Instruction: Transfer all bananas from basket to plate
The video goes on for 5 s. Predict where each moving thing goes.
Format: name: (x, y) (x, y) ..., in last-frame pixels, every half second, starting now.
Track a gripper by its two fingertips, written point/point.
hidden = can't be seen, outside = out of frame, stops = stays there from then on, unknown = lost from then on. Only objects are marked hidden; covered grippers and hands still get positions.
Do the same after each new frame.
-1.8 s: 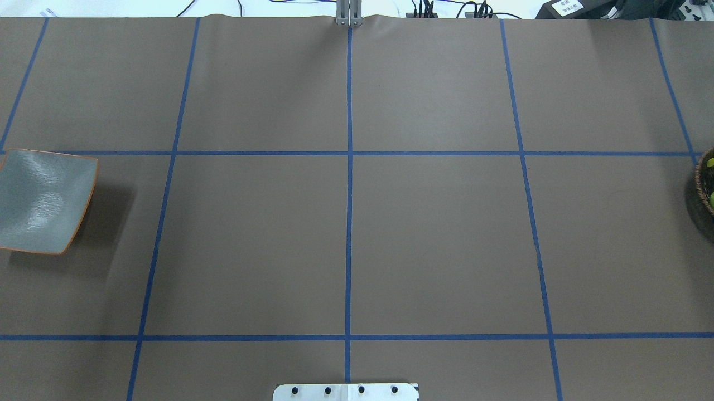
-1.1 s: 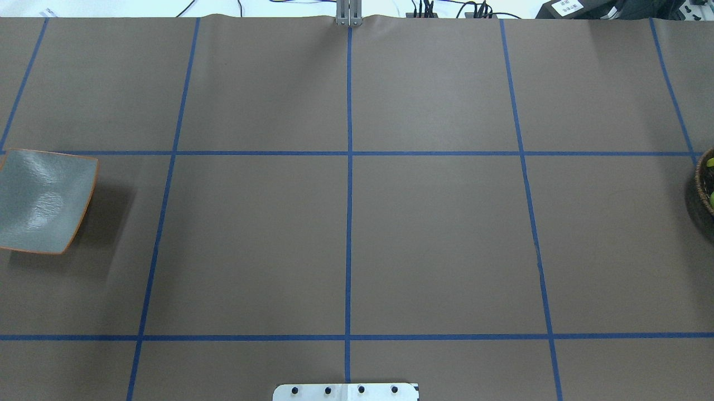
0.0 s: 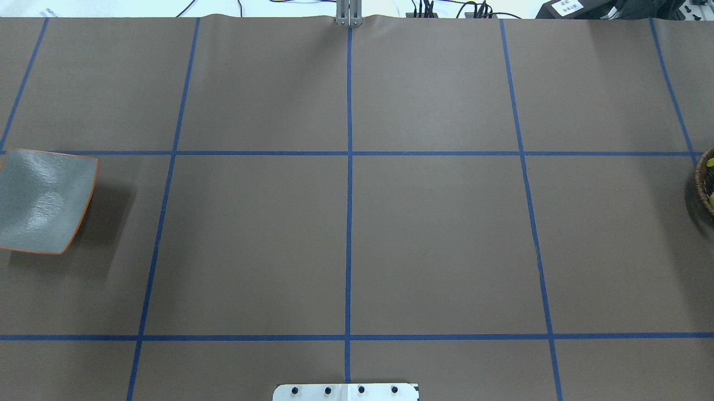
bright yellow banana: (711, 163) (711, 163) (711, 163) (711, 163) (711, 163) (710, 162) (711, 164) hidden hidden (708, 105) (683, 67)

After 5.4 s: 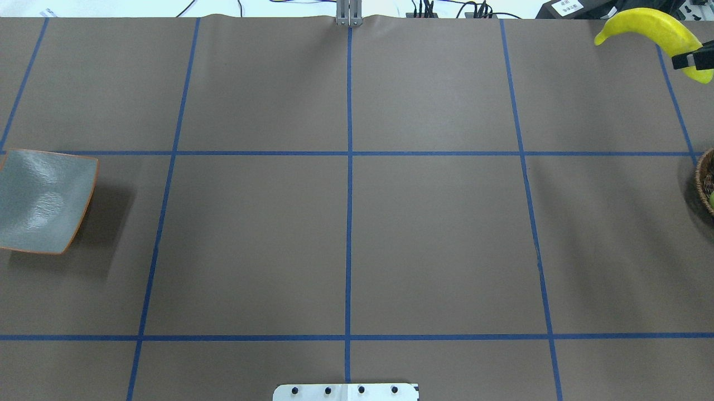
bright yellow banana: (660, 33) (558, 25) (469, 47) (384, 70) (342, 80) (314, 87) (286, 93) (279, 97) (275, 101) stops
robot's left gripper: outside outside (35, 54)/(66, 34) (95, 54)/(127, 18) (146, 70)/(179, 28) (196, 95)/(225, 48) (234, 100)/(258, 44) (252, 113)/(275, 58) (257, 116)/(280, 62) (273, 106)/(286, 76) (274, 106)/(287, 77)
robot's right gripper: (671, 62)/(686, 54) (572, 53)/(586, 44) (468, 81)/(484, 71) (385, 106)/(403, 98) (320, 130)/(341, 123) (296, 134)/(319, 128) (283, 135)/(307, 129) (274, 137)/(298, 131) (268, 140)/(293, 134) stops

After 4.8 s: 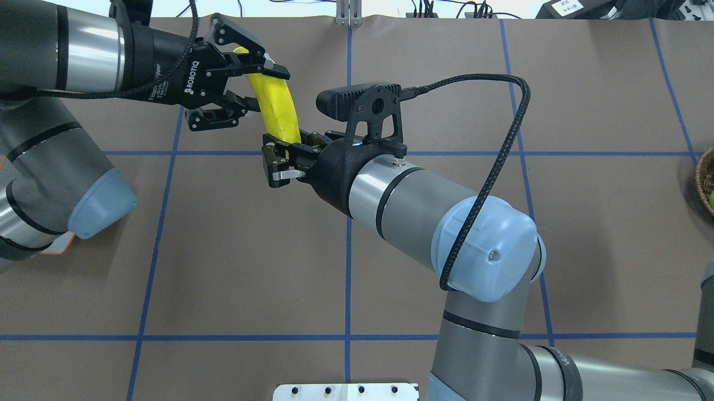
bright yellow banana: (274, 102) (278, 109) (275, 115) (245, 133) (194, 162) (127, 191) (64, 204) (40, 200) (53, 200) (37, 199) (37, 199)
robot's left gripper: (274, 106)/(287, 76) (275, 103)/(285, 81) (271, 106)/(281, 84) (250, 118)/(260, 98) (201, 148)/(211, 132) (121, 187)/(133, 177) (62, 197)/(76, 191) (28, 197)/(44, 194) (13, 196)/(42, 195) (4, 184)/(40, 182) outside/(24, 166)
robot's right gripper: (266, 141)/(291, 135) (258, 143)/(301, 134) (265, 138)/(321, 127) (343, 93)/(390, 87) (446, 52)/(490, 46) (552, 45)/(594, 28) (639, 41)/(676, 18) (670, 43)/(705, 18) (683, 48)/outside (693, 66)/outside outside

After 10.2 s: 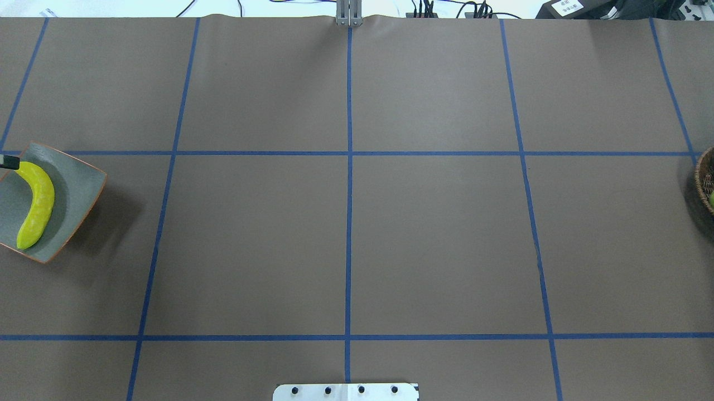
golden yellow banana: hidden hidden hidden hidden hidden (631, 50) (556, 55) (459, 62) (407, 79) (370, 95) (350, 108)
robot's left gripper: outside/(19, 164) outside/(20, 165) outside/(21, 165) outside/(21, 165) outside/(23, 161) (7, 147)/(36, 145) (54, 95)/(81, 94) (138, 66)/(163, 54) (202, 91)/(225, 84) (240, 127)/(256, 131) (273, 144)/(289, 152)
robot's right gripper: outside outside outside outside outside (643, 60)/(664, 54) (525, 46)/(548, 50) (446, 51)/(470, 61) (392, 61)/(417, 74) (352, 81)/(378, 93) (322, 101)/(351, 113)

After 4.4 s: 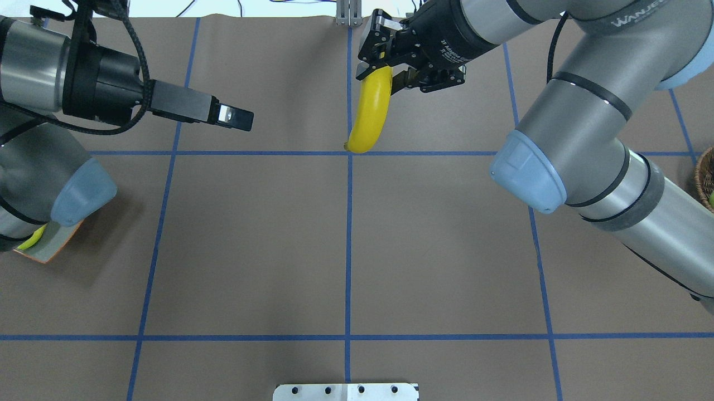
golden yellow banana: (373, 94) (353, 106) (333, 118) (326, 125) (322, 131) (319, 138) (319, 147) (319, 152) (307, 156) (269, 164) (208, 179)
robot's left gripper: (235, 121)/(252, 124) (267, 141)/(282, 149) (291, 152)/(309, 161) (300, 153)/(319, 162) (304, 156)/(323, 165) (314, 161)/(329, 168) (324, 168)/(333, 173) (326, 170)/(335, 175) (317, 173)/(326, 178) (279, 187)/(288, 191) (225, 200)/(234, 202)
robot's right gripper: (358, 77)/(384, 90) (325, 98)/(354, 110) (314, 107)/(343, 118) (309, 113)/(339, 124) (305, 120)/(335, 131) (300, 124)/(331, 134) (299, 125)/(330, 136) (293, 123)/(335, 137) (306, 110)/(365, 129) (385, 86)/(436, 101) (478, 71)/(523, 76)

